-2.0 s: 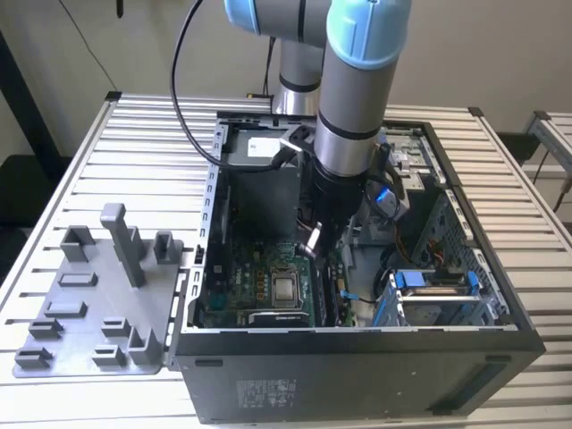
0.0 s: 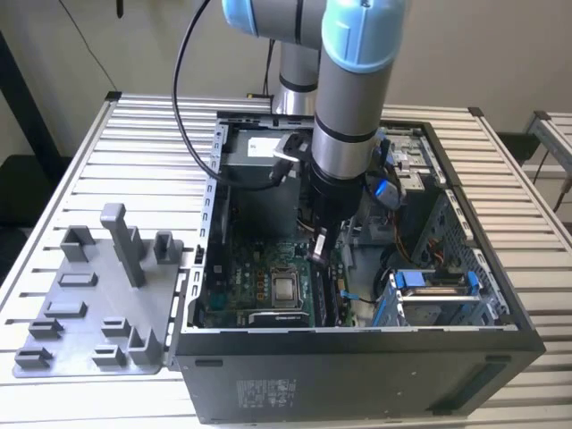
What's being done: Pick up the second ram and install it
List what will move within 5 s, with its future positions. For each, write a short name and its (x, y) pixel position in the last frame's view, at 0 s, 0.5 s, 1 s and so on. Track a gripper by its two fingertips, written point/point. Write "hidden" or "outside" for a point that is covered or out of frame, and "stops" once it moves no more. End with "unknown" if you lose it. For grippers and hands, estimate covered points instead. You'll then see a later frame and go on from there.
black robot gripper: (318, 265)/(322, 255) (321, 266)/(321, 255) (323, 267)/(321, 257) (325, 269)/(320, 259) (327, 270)/(320, 262) (328, 272)/(321, 265) (329, 274)/(321, 267) (331, 276)/(321, 270) (332, 277)/(322, 273) stops

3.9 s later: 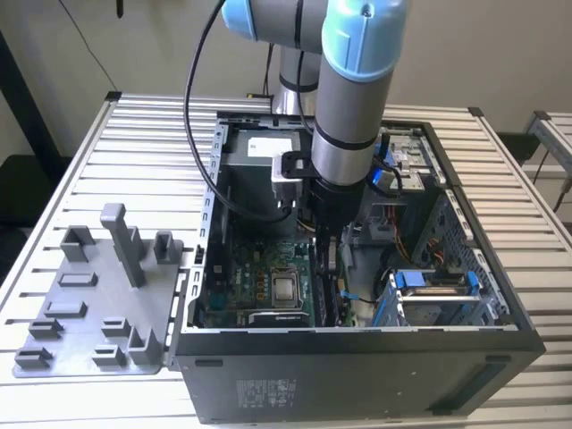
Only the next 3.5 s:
black RAM stick: (327, 285) (327, 285) (327, 285) (327, 285) (328, 281) (329, 276) (330, 272) (331, 267)
black robot gripper: (332, 277)/(322, 273) (332, 279)/(322, 275) (332, 281)/(322, 277) (332, 282)/(323, 279) (333, 278)/(324, 274) (334, 273)/(324, 270) (335, 268)/(325, 265) (336, 264)/(326, 261)

